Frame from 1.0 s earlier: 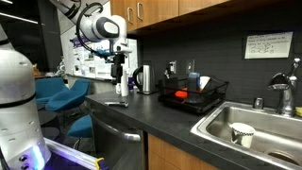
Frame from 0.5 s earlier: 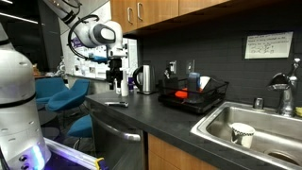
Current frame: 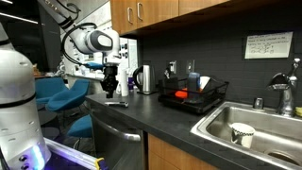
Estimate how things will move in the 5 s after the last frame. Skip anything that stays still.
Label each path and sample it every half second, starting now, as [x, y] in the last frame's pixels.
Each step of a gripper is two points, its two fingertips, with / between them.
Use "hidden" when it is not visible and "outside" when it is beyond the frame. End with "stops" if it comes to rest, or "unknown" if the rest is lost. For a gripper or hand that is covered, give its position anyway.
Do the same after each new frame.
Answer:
gripper: [109, 98]/[112, 98] [110, 101]/[110, 101] [111, 104]/[111, 104] [116, 104]/[116, 104] [117, 104]/[117, 104] [121, 101]/[121, 101] [125, 99]/[125, 99] [118, 97]/[118, 97] [115, 102]/[115, 102] [119, 105]/[119, 105] [120, 106]/[120, 106]

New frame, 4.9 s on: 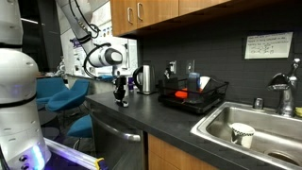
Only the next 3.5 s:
slim black and silver utensil: [122, 103] [127, 102] [135, 102] stops
gripper: [120, 106]/[120, 106] [122, 103]/[122, 103] [130, 102]/[130, 102] [132, 102]/[132, 102] [118, 94]/[119, 93] [111, 81]/[108, 83] [105, 74]/[97, 76] [102, 71]/[91, 72]

